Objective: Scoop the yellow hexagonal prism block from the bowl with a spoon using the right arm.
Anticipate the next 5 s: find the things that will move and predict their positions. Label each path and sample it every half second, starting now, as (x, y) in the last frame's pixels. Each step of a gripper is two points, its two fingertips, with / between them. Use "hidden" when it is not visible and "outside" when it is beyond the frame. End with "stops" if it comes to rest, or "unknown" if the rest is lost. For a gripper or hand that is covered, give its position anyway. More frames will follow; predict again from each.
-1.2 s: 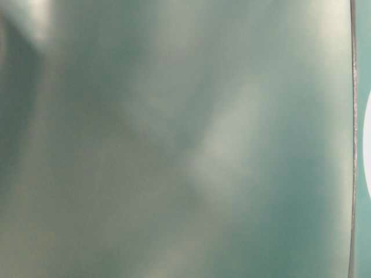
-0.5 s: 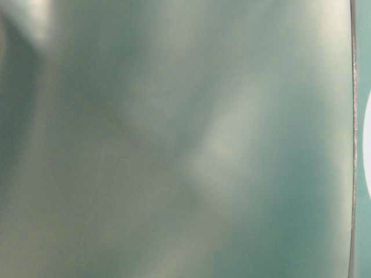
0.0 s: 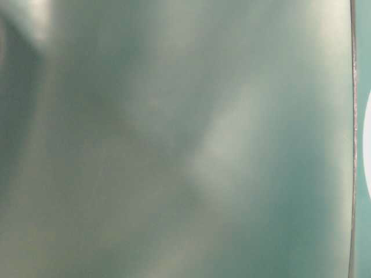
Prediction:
red plastic spoon: hidden hidden hidden hidden hidden hidden hidden hidden hidden (358, 20) (350, 35)

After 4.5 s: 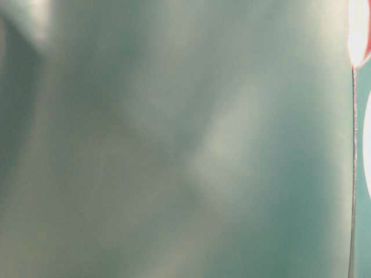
red plastic spoon: (358, 20) (349, 36) (346, 51) (363, 57) (370, 63) (370, 68) hidden hidden (365, 153) (325, 147) (274, 140)
black robot gripper: outside outside (327, 34)/(329, 30) (354, 52)/(356, 48) (367, 65)/(368, 61) (370, 86)/(370, 82) (370, 115)/(370, 111) (370, 137)/(370, 133) (358, 148)/(362, 142) (314, 138)/(320, 132) (262, 124)/(270, 118)

